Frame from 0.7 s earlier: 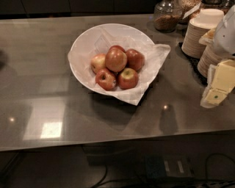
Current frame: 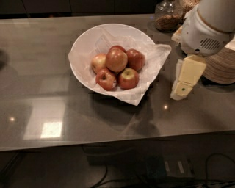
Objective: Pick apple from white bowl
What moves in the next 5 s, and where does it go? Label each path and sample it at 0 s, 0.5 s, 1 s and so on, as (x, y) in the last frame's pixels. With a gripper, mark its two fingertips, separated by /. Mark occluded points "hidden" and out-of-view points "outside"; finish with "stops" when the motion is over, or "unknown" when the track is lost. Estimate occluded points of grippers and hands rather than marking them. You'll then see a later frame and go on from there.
robot gripper with yellow fingers: (175, 98)/(173, 38) (161, 94)/(158, 34) (146, 91)/(144, 30) (143, 85)/(143, 31) (135, 78)/(135, 36) (128, 77)/(126, 39) (121, 76)/(117, 41) (115, 74)/(110, 41) (113, 74)/(109, 44) (112, 73)/(110, 48) (112, 73)/(110, 49)

